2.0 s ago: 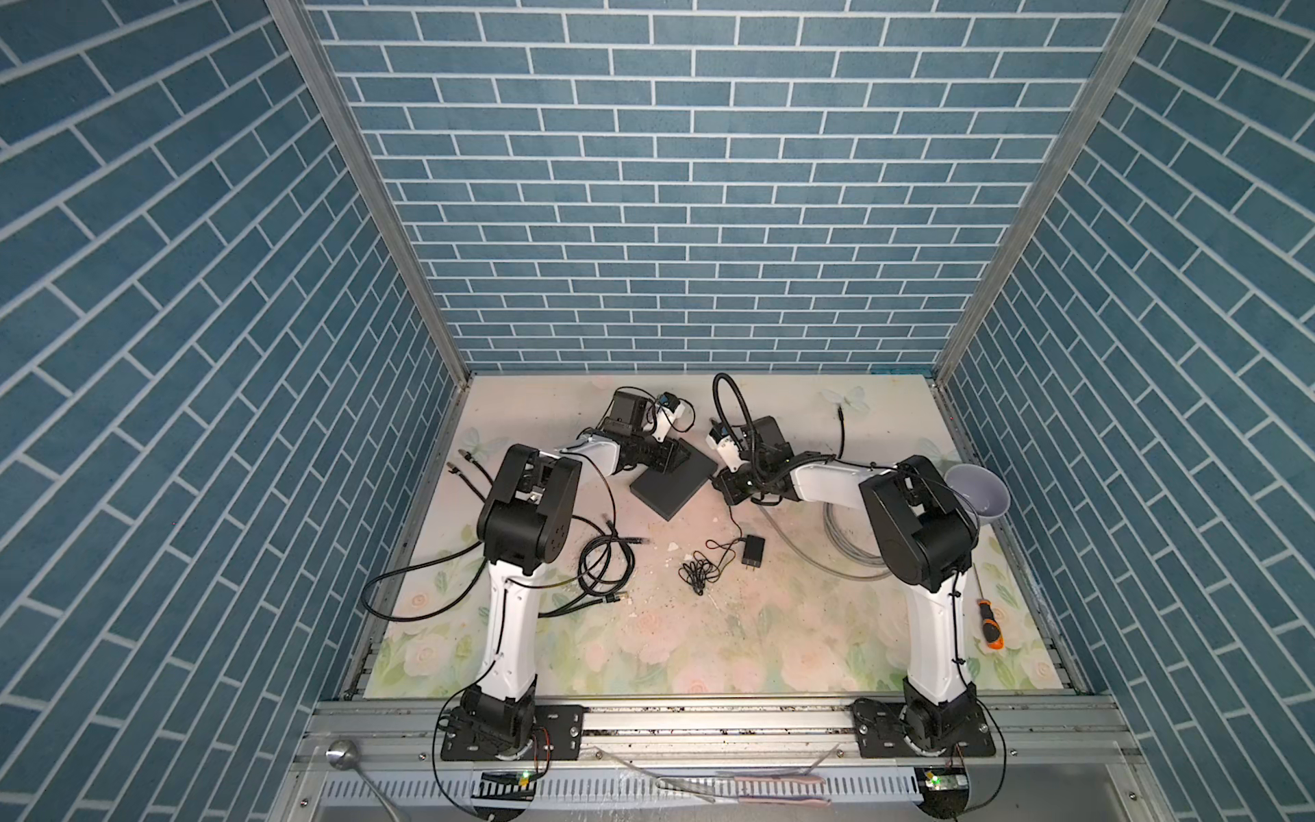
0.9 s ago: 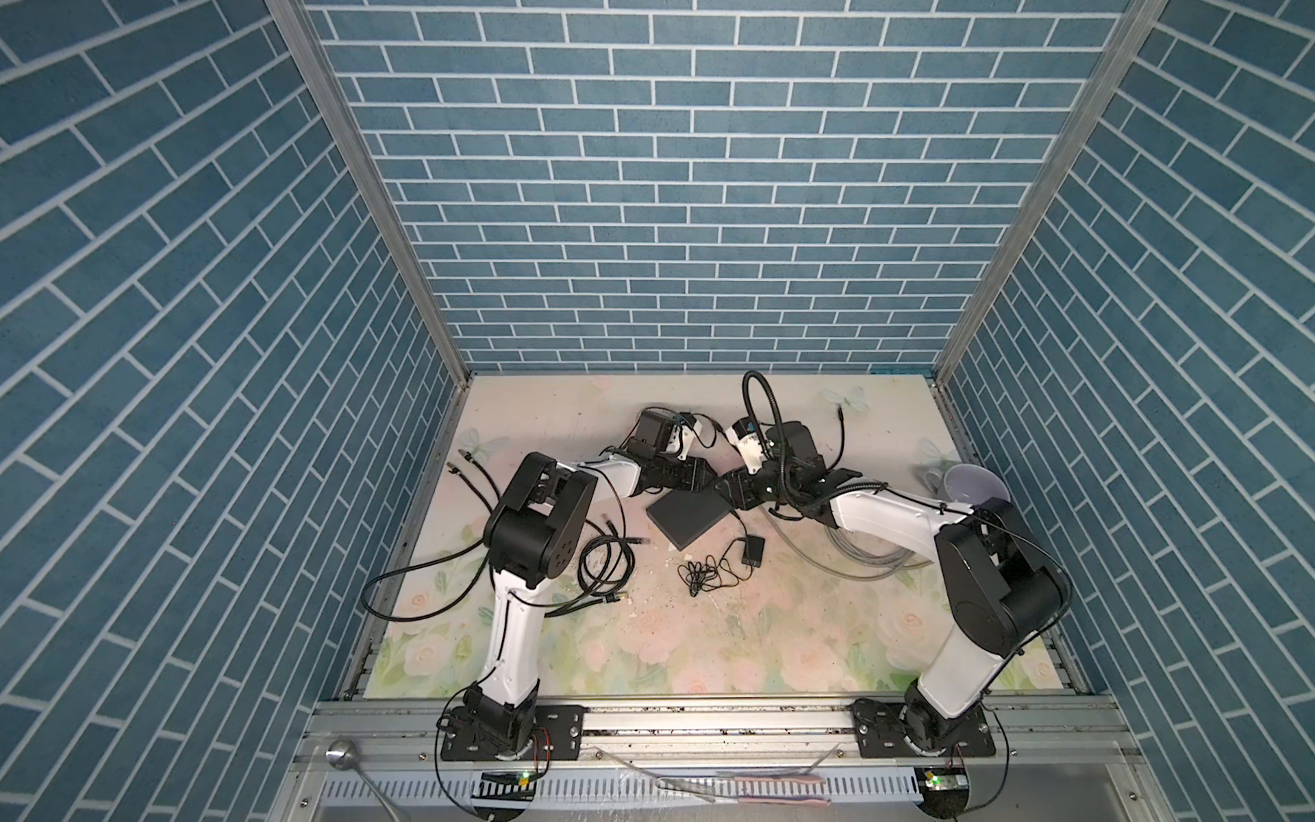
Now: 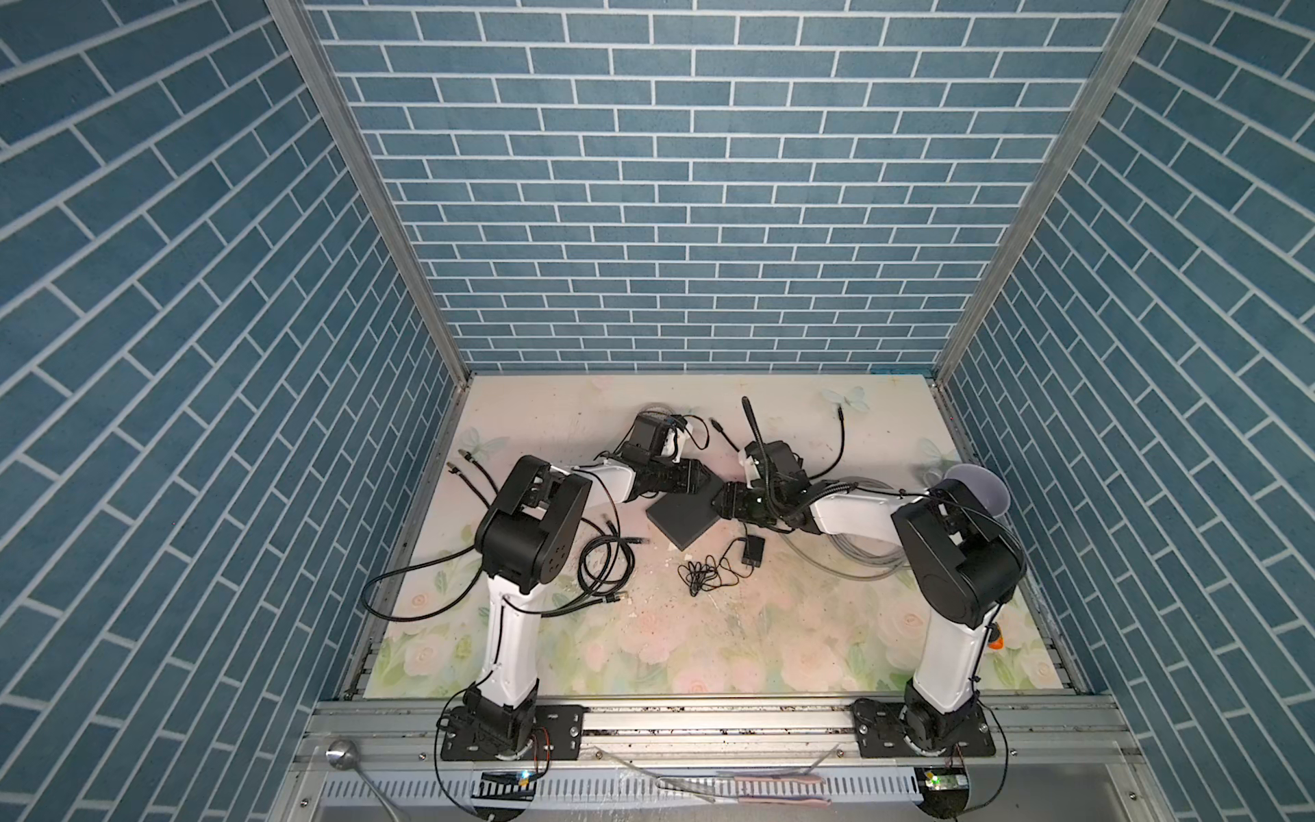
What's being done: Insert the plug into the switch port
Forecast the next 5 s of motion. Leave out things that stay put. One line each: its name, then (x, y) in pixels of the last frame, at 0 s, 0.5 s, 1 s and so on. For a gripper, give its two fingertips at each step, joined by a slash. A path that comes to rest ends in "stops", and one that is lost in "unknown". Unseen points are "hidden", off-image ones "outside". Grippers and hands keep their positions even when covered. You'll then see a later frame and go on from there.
robot's left gripper: (690, 477)/(709, 478) (671, 482)/(691, 481) (665, 484)/(685, 481) (663, 484)/(683, 480) (659, 484)/(680, 480) (666, 497)/(687, 495) (678, 507)/(700, 506) (659, 511)/(682, 510) (642, 492)/(665, 490) stops
robot's right gripper: (710, 503)/(732, 509) (695, 486)/(716, 490) (688, 473)/(706, 476) (689, 473)/(708, 476) (710, 456)/(730, 457) (770, 455)/(785, 455) (795, 442)/(815, 443) (761, 492)/(786, 493) (753, 570)/(779, 564) (749, 567)/(776, 548) (746, 560)/(762, 545)

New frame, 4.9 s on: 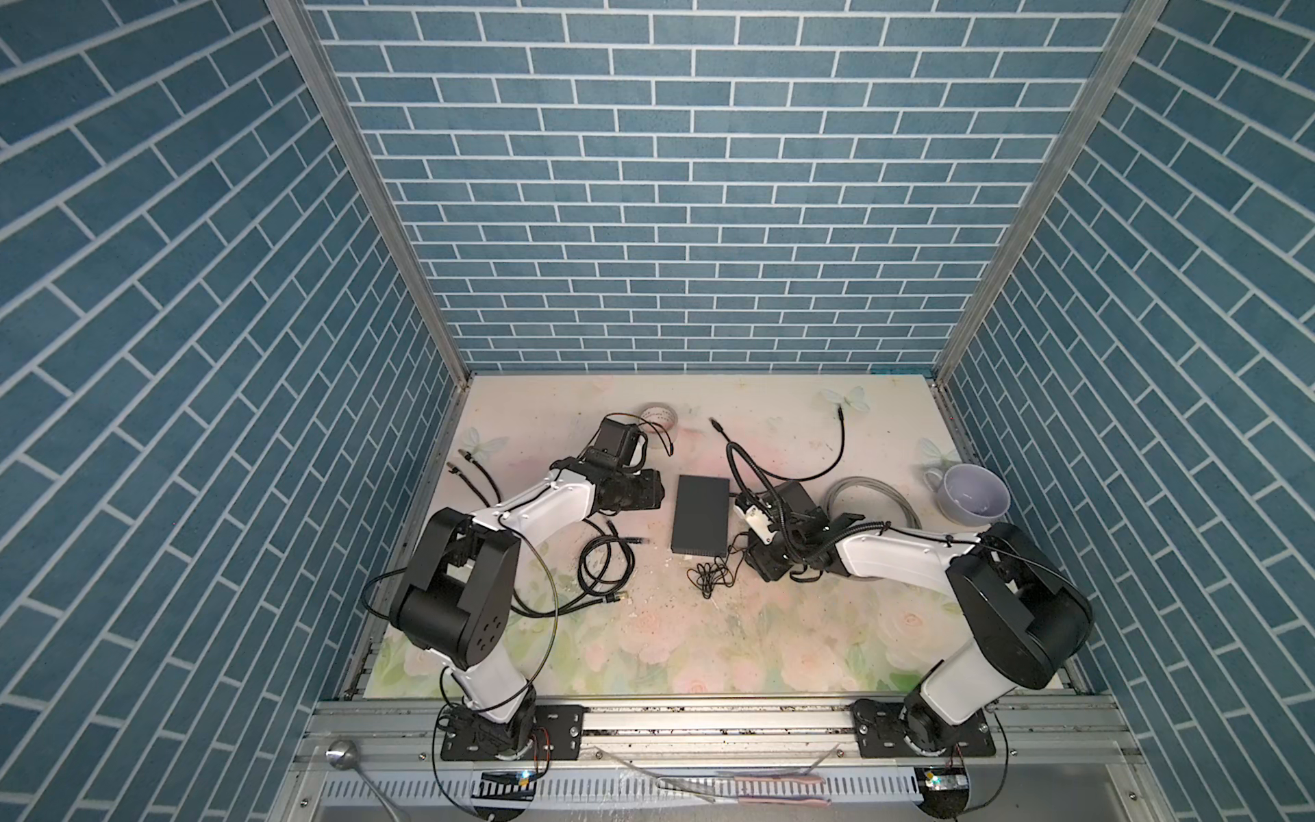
black power adapter with cord: (748, 555) (742, 553) (740, 553) (740, 548) (740, 523) (720, 464) (705, 447) stops
robot's left gripper: (641, 495)/(664, 493) (640, 495)/(663, 493) (640, 494)/(663, 492) (639, 497)/(662, 495) (639, 499)/(663, 498) (642, 504)/(665, 502) (646, 512)/(669, 510) (649, 511)/(671, 508) (672, 480)/(691, 478) (677, 477)/(698, 475) (669, 486)/(691, 484)
robot's right gripper: (746, 561)/(767, 542) (750, 549)/(760, 539) (748, 532)/(773, 522) (743, 553)/(769, 546) (737, 530)/(751, 525) (714, 447)/(727, 445) (694, 441)/(715, 445) (702, 461)/(730, 468) (725, 488)/(743, 494) stops

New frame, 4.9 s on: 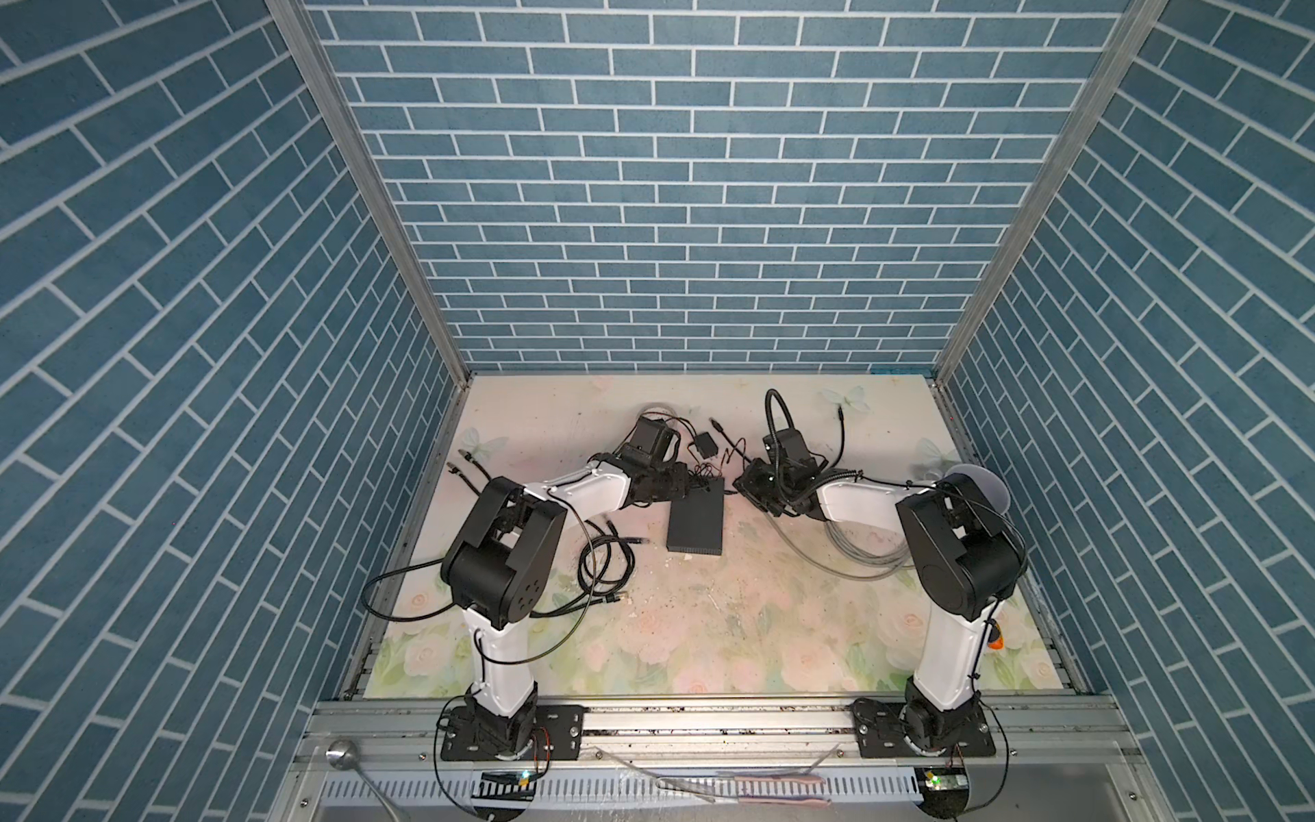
robot's right gripper: (734, 483)/(742, 490) (729, 487)/(732, 494) (726, 486)/(727, 488) (722, 479)/(722, 480) (721, 476)/(721, 477) (719, 474)/(719, 476) (715, 470)/(715, 471) (713, 468)/(713, 470) (694, 476)/(702, 490) (710, 503)/(725, 519) (792, 479)/(811, 493)

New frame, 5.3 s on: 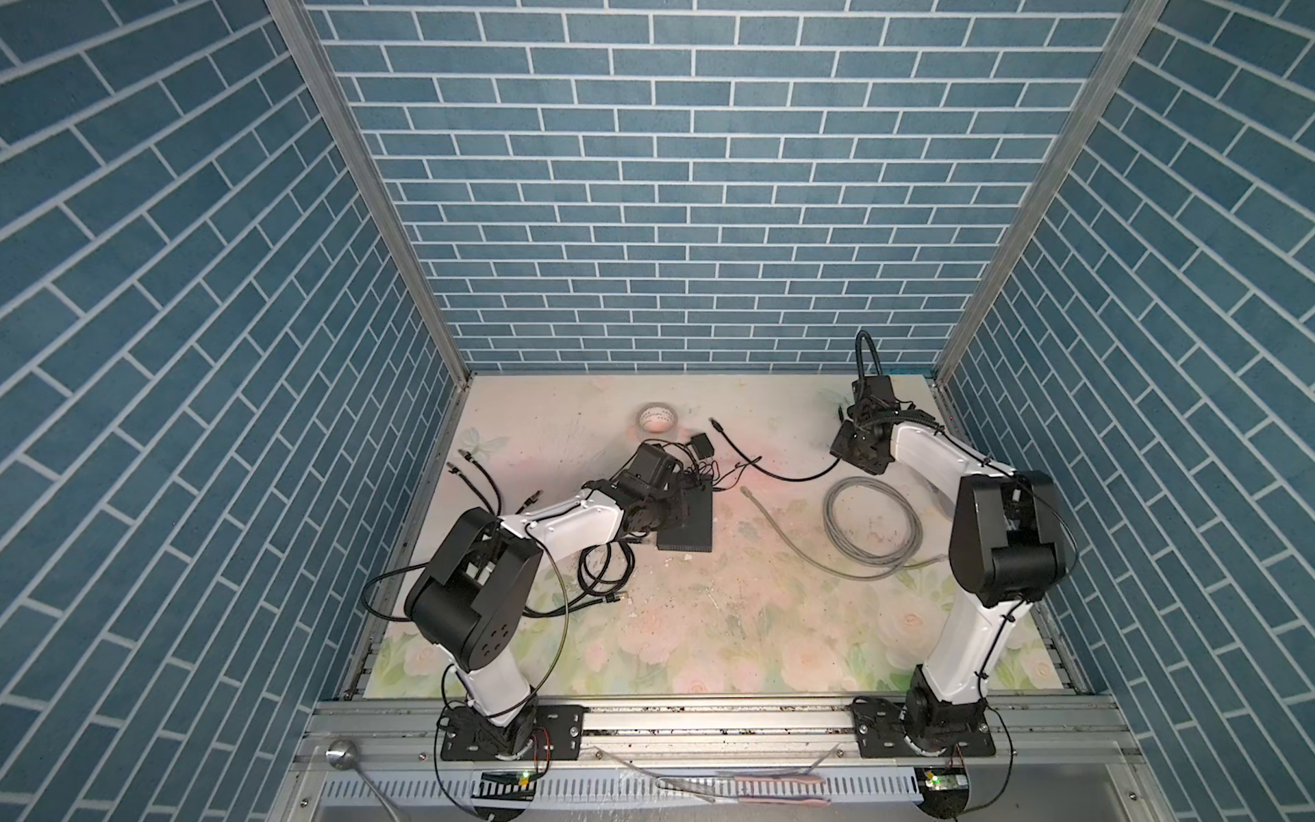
black network switch: (686, 512) (686, 512) (686, 512) (707, 512) stops
short black ethernet cable: (789, 456) (789, 456) (789, 456) (791, 456) (791, 456) (791, 455) (796, 446) (823, 423) (814, 427) (737, 459) (678, 464)
robot's left gripper: (665, 513)/(688, 511) (670, 520)/(693, 519) (658, 519)/(682, 519) (682, 526)/(706, 524) (704, 525)/(727, 524) (676, 499)/(700, 499) (644, 482)/(668, 481) (638, 481)/(662, 480) (644, 454)/(669, 454) (653, 407)/(676, 412) (707, 424)/(725, 428)
robot's right gripper: (837, 449)/(857, 460) (837, 441)/(854, 447) (844, 444)/(847, 445) (861, 382)/(875, 386) (846, 437)/(862, 440) (843, 433)/(852, 435) (851, 425)/(852, 425) (894, 349)/(895, 350) (895, 347)/(896, 348) (774, 417)/(775, 417) (731, 416)/(732, 416)

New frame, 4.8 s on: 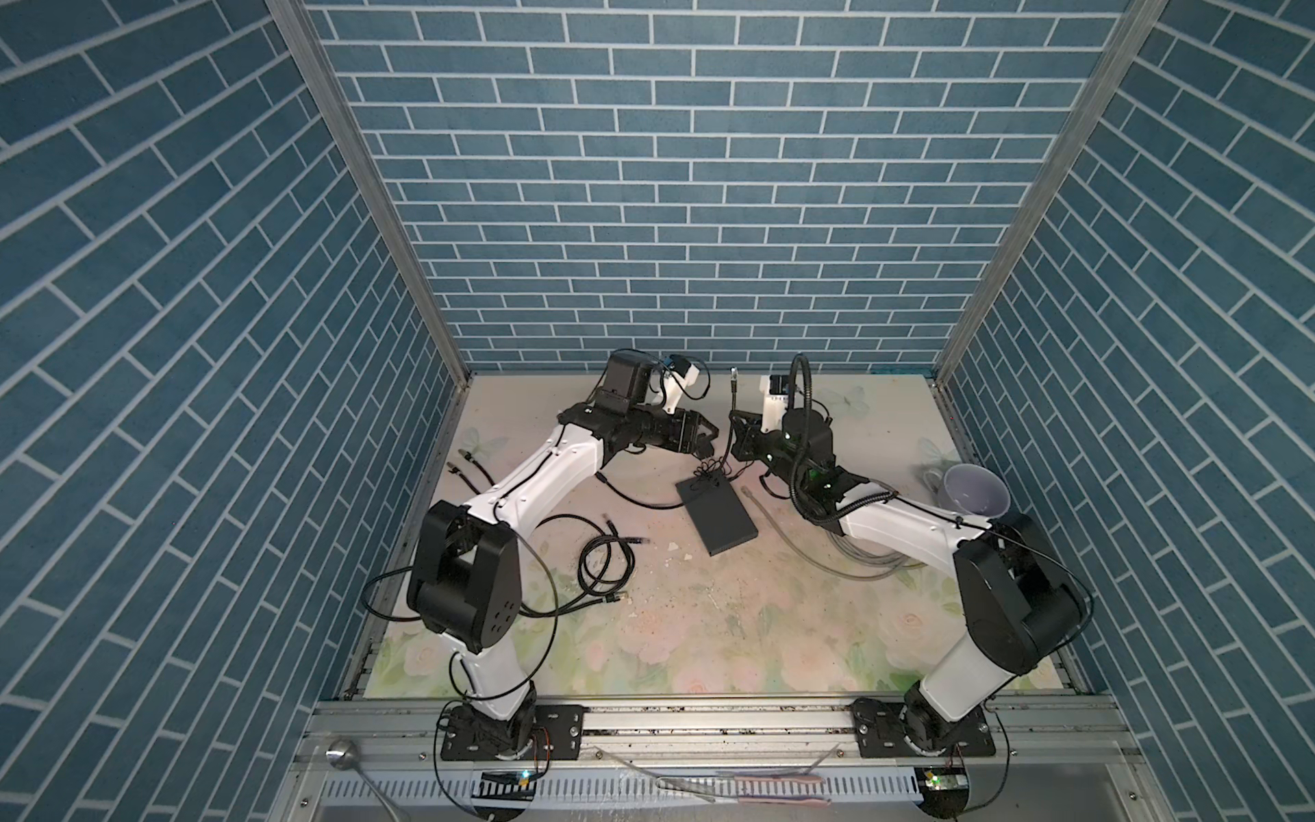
short black ethernet cable: (678, 464) (678, 464) (673, 471) (668, 475) (661, 479) stops
robot's left gripper: (698, 427)/(717, 432) (712, 408)/(728, 411) (725, 398)/(732, 400) (725, 408)/(727, 409) (725, 433)/(726, 435) (724, 443)/(725, 445) stops
robot's right gripper: (733, 413)/(734, 413) (728, 412)/(728, 412) (720, 421)/(720, 421) (729, 433)/(747, 431) (748, 429)/(758, 425) (734, 424)/(740, 421) (724, 424)/(726, 422) stops

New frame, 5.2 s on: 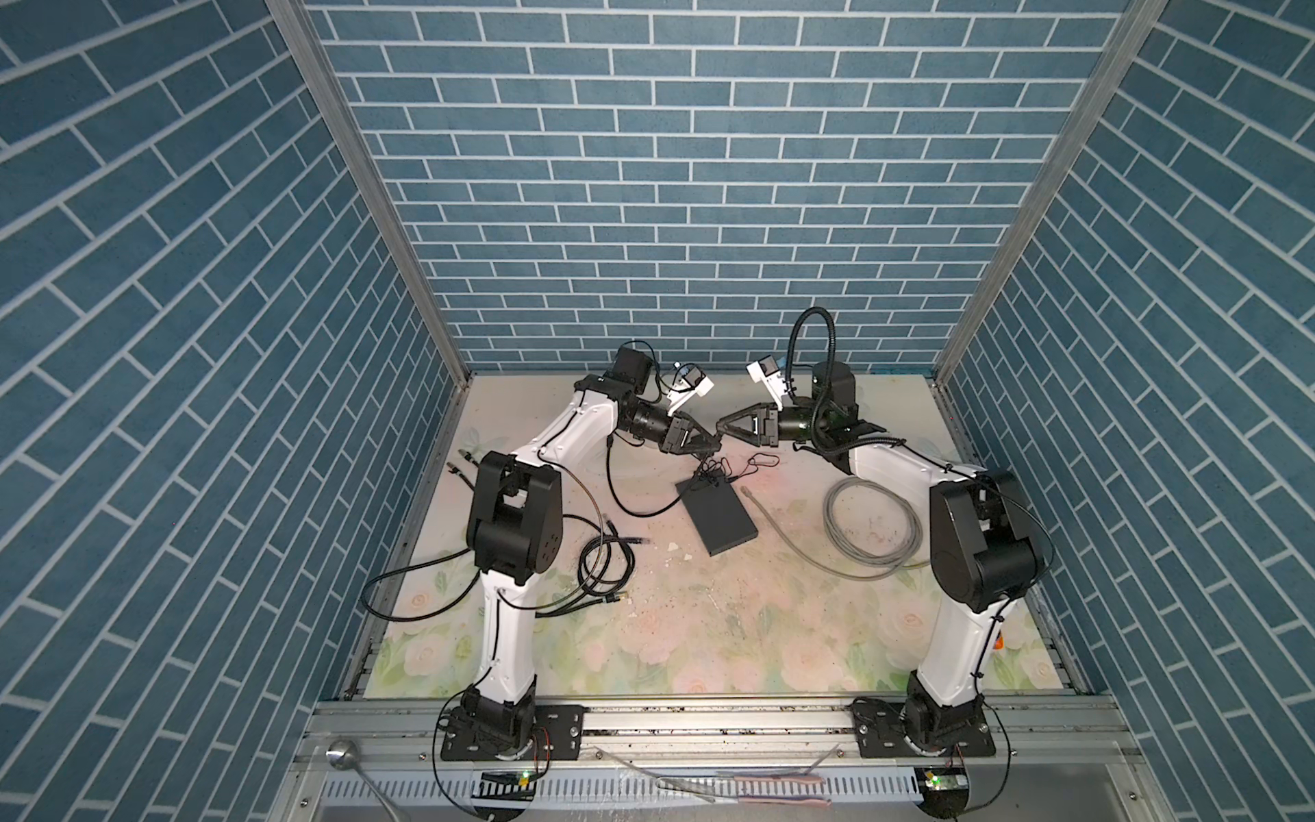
robot's left gripper: (718, 444)/(719, 445) (717, 445)/(718, 446) (715, 444)/(716, 445) (692, 437)/(704, 447) (696, 444)/(711, 461) (695, 440)/(703, 451) (702, 437)/(706, 442) (697, 440)/(704, 449) (698, 445)/(703, 451) (698, 447)/(702, 451) (691, 454)/(694, 458)

